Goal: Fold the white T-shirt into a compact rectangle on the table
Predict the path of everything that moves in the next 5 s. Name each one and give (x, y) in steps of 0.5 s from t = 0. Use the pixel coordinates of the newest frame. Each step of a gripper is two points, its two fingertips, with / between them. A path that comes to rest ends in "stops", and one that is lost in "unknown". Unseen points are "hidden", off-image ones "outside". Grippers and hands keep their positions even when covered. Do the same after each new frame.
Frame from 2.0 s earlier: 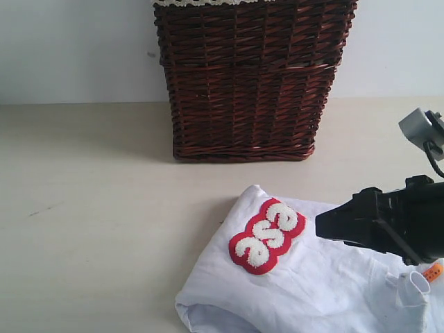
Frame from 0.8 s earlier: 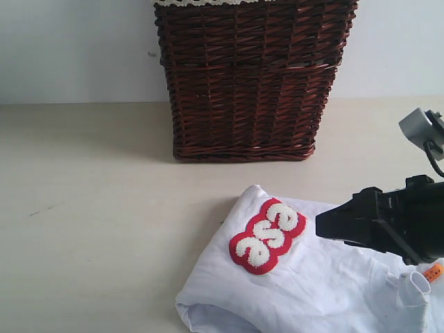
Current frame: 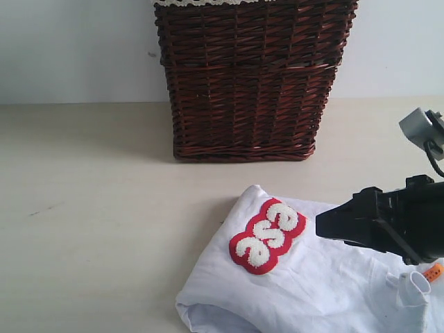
robot's right gripper: (313, 225)/(340, 233) (313, 225)/(340, 233) (313, 225)/(340, 233) (313, 225)/(340, 233) (313, 225)/(340, 233) (313, 226)/(340, 233) (313, 203)/(340, 216) (348, 221)/(380, 224) (351, 211)/(382, 213) (355, 274)/(393, 278) (387, 268)/(390, 268)

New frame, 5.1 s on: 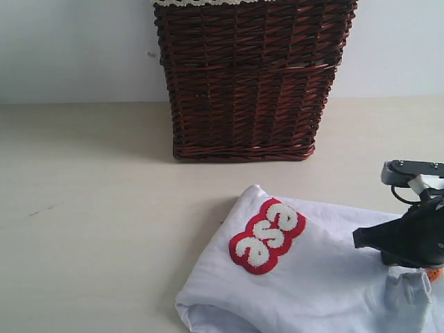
white T-shirt with red lettering: (316, 276) (286, 268) (275, 265) (275, 265) (274, 264) (269, 259) (269, 260) (271, 264) stops
robot's right gripper: (384, 257)/(384, 257) (310, 209)/(311, 209) (350, 236)/(399, 222) (317, 271)/(363, 263) (317, 275)/(336, 271) (322, 240)/(327, 239) (325, 248)/(334, 246) (323, 254)/(341, 248) (322, 267)/(333, 264) (320, 286)/(350, 277) (348, 256)/(381, 245)

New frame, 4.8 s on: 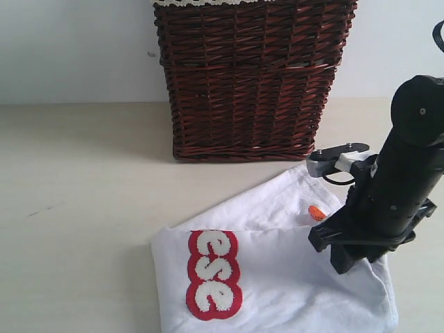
white T-shirt with red lettering: (271, 264) (271, 264) (271, 264) (274, 258) (278, 252) (283, 248) (294, 251) (295, 253) (287, 259) (231, 262) (219, 261)
robot's right gripper: (333, 266)/(364, 256) (349, 270)/(390, 259) (337, 285)/(375, 277) (332, 278)/(336, 277) (303, 155)/(306, 153) (355, 184)/(359, 182) (350, 173)/(377, 159) (289, 248)/(308, 235) (288, 293)/(289, 293) (201, 283)/(201, 283) (222, 267)/(252, 249)

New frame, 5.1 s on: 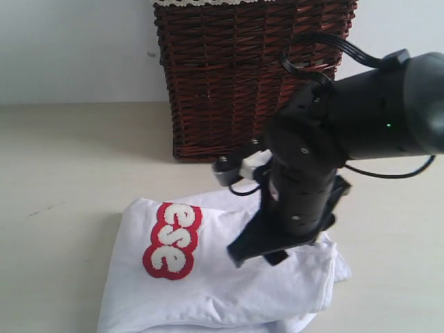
white T-shirt with red lettering: (219, 261) (219, 261) (220, 262) (223, 272) (223, 272) (223, 272) (226, 260) (229, 245) (232, 232) stops
robot's right gripper: (267, 259)/(300, 237) (285, 273)/(319, 259) (312, 267)/(343, 252) (328, 282)/(333, 279) (301, 233)/(326, 222) (212, 309)/(212, 308) (204, 257)/(204, 257) (213, 226)/(213, 226) (270, 72)/(271, 72) outside outside

